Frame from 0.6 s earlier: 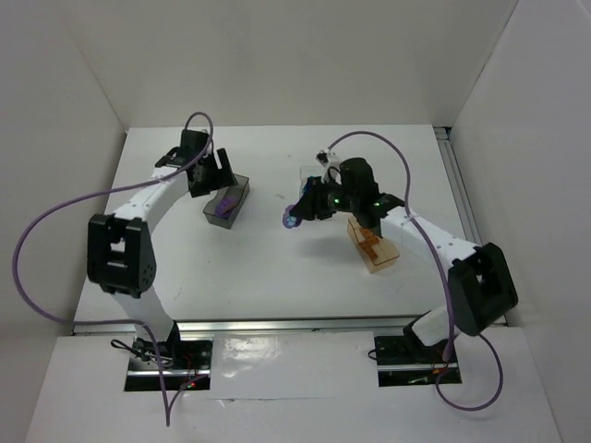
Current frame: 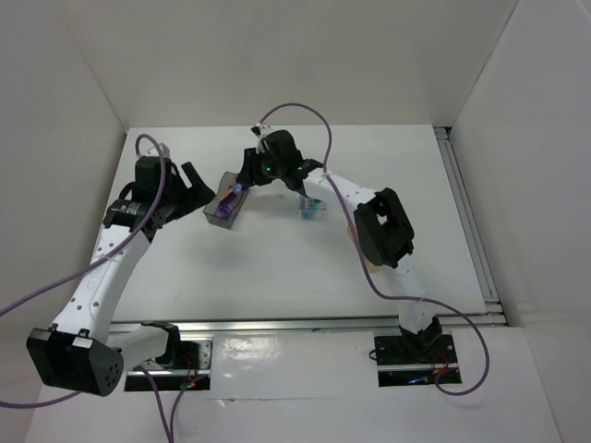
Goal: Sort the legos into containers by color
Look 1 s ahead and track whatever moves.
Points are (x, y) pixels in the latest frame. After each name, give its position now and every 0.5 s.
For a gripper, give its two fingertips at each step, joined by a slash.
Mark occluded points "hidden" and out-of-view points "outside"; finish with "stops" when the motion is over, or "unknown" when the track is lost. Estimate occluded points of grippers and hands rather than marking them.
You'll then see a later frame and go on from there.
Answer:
robot's right gripper: (237, 181)/(246, 179) (228, 178)/(250, 171) (328, 184)/(361, 188)

